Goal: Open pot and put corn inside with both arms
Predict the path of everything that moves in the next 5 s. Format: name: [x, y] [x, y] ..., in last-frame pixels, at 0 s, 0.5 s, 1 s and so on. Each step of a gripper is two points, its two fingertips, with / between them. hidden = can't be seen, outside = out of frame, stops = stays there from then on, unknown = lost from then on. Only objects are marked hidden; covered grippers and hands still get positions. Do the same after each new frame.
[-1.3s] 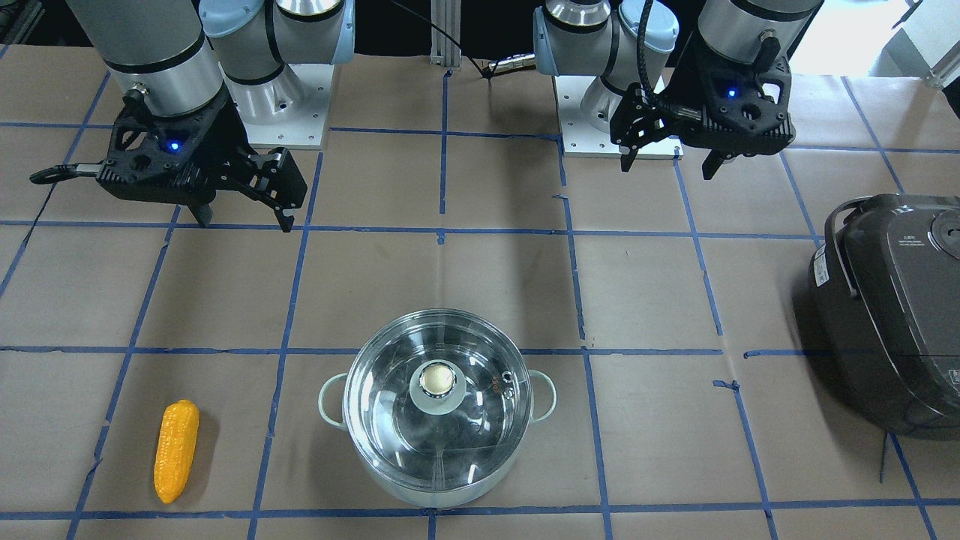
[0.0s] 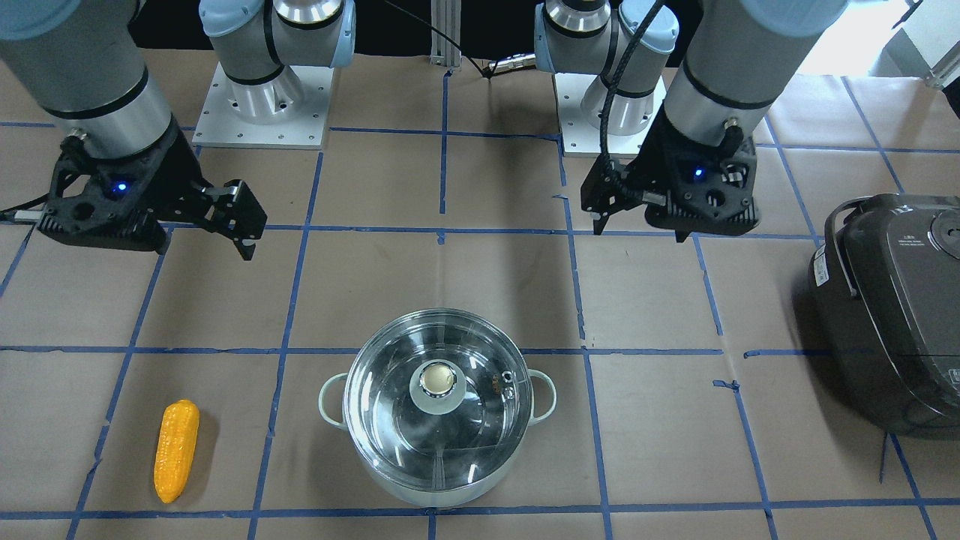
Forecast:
glass pot lid: [437, 399] [437, 399] [437, 399] [437, 399] [437, 399] [441, 396] [456, 393] [573, 397] [691, 400] [698, 411] [675, 424]
yellow corn cob: [175, 450] [175, 450] [175, 450] [175, 450] [172, 444] [152, 408] [146, 377] [273, 395] [400, 414] [438, 418] [443, 419]
robot's left gripper: [675, 234]/[601, 227] [572, 308]/[498, 304] [484, 360]/[413, 360] [472, 372]/[406, 373] [469, 377]/[406, 379] [458, 381]/[415, 382] [468, 362]/[428, 362] [631, 360]/[590, 357] [744, 378]/[710, 374] [718, 407]/[688, 404] [689, 412]/[659, 410]
robot's right gripper: [248, 258]/[170, 253] [190, 370]/[113, 368] [195, 447]/[132, 450] [201, 445]/[155, 449] [191, 442]/[165, 444] [175, 417]/[147, 419] [161, 367]/[131, 368] [268, 372]/[236, 375] [437, 406]/[408, 409] [455, 410]/[430, 413] [458, 412]/[426, 415]

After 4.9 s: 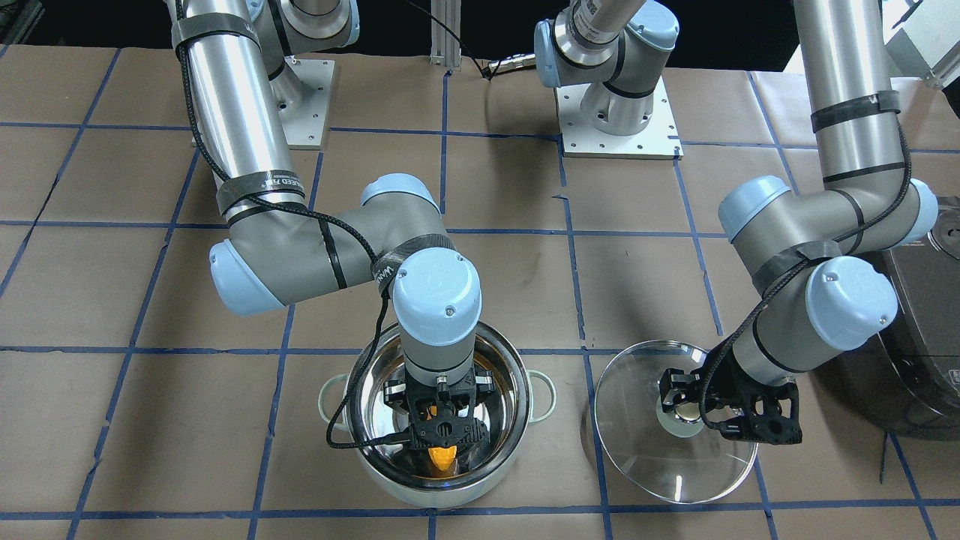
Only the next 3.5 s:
robot's left gripper: [694, 410]/[664, 407] [692, 422]/[662, 419] [693, 421]/[662, 418] [712, 419]/[659, 413] [723, 355]/[661, 350] [702, 240]/[631, 233] [704, 190]/[631, 184] [712, 186]/[637, 180]
robot's right gripper: [455, 412]/[429, 415] [472, 400]/[408, 407] [406, 349]/[332, 351] [298, 245]/[223, 241] [289, 212]/[220, 207] [289, 207]/[212, 202] stops

